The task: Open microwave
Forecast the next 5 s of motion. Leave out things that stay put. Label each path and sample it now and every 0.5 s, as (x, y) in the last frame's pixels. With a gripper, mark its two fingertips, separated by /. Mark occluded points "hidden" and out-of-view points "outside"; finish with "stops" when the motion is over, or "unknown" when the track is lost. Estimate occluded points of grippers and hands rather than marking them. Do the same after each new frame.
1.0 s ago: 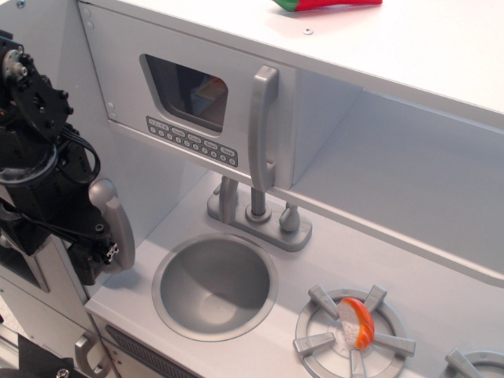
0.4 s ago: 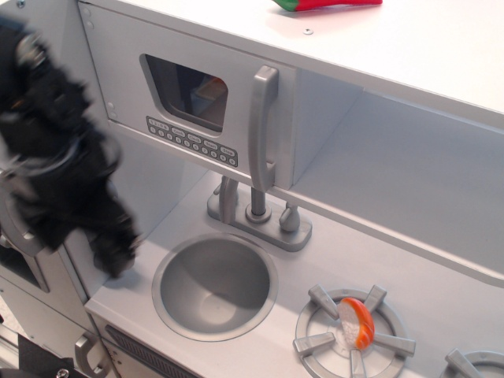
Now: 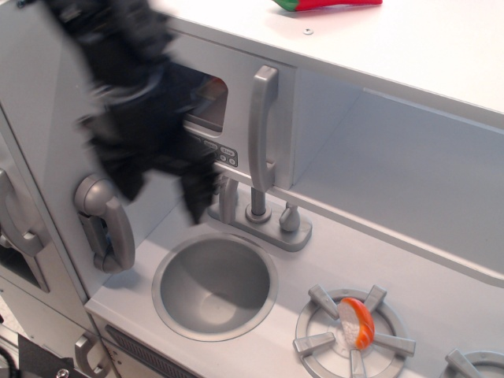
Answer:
white microwave door with gray handle: (191, 96) (191, 96) (191, 96) (191, 96) (191, 96) (183, 105) (165, 119) (165, 119) (165, 119) (165, 119) (150, 127)
black robot gripper: (131, 200)/(196, 223) (167, 166)/(233, 185) (204, 132)/(270, 146) (223, 126)/(272, 136) (242, 126)/(266, 131) (219, 141)/(243, 148) (154, 189)/(184, 203) (161, 225)/(225, 269) (289, 235)/(364, 272) (264, 159)/(334, 181) (202, 131)/(264, 152)

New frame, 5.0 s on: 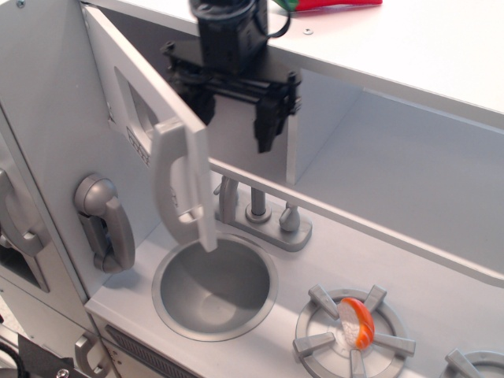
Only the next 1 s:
white microwave door with gray handle: (150, 127) (98, 141) (57, 144)
black robot gripper: (202, 131)/(264, 152) (124, 166)/(184, 194) (54, 182)/(109, 217)

